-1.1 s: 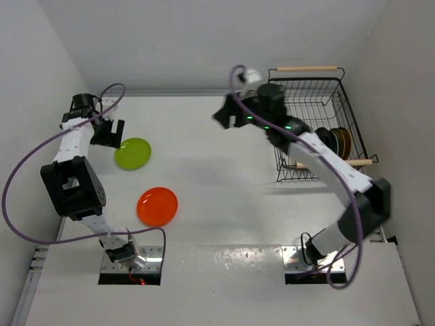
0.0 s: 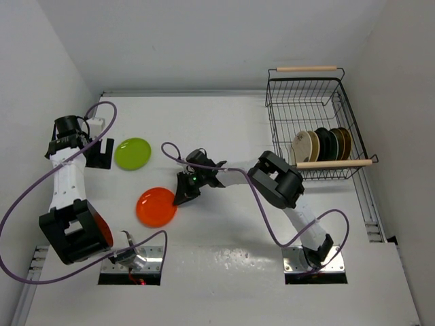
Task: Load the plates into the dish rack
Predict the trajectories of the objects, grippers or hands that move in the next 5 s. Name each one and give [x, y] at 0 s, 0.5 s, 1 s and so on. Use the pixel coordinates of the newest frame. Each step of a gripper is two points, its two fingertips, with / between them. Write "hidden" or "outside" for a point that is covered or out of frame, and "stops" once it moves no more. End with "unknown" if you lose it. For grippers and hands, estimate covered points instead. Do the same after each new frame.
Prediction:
orange plate: [156, 207] [210, 181] [295, 139] [299, 149] stops
lime green plate: [133, 153] [133, 153] [133, 153] [133, 153] [133, 153] [132, 154] [140, 159] [173, 161] [199, 145] [232, 130] [297, 139]
robot's left gripper: [82, 162]/[107, 165] [82, 163]/[107, 166] [83, 164]/[108, 167] [84, 164]/[109, 167] [84, 164]/[109, 167] [101, 159]/[121, 161] [125, 157]/[130, 157] [157, 154]/[157, 154] [176, 140]/[176, 140] [132, 122]/[149, 130] [119, 134]/[138, 140]
robot's right gripper: [176, 203]/[176, 203] [218, 133]/[218, 133] [312, 125]/[312, 125] [314, 143]/[314, 143] [306, 145]/[309, 145] [297, 130]/[316, 128] [297, 125]/[318, 122] [235, 147]/[254, 138] [202, 156]/[204, 155] [248, 117]/[248, 117] [307, 138]/[308, 138]

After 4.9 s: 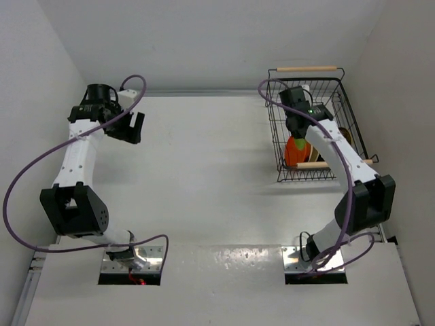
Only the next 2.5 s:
lime green plate: [298, 134] [291, 149] stops
robot's left gripper: [119, 133]/[139, 139] [116, 135]/[136, 142] [115, 136]/[135, 142] [115, 136]/[135, 142] [116, 145]/[136, 151] [117, 158]/[137, 163]
robot's right gripper: [308, 133]/[308, 133] [298, 153]/[299, 153] [291, 154]/[300, 154] [294, 123]/[320, 125] [302, 176]/[328, 185] [299, 200]/[319, 216]

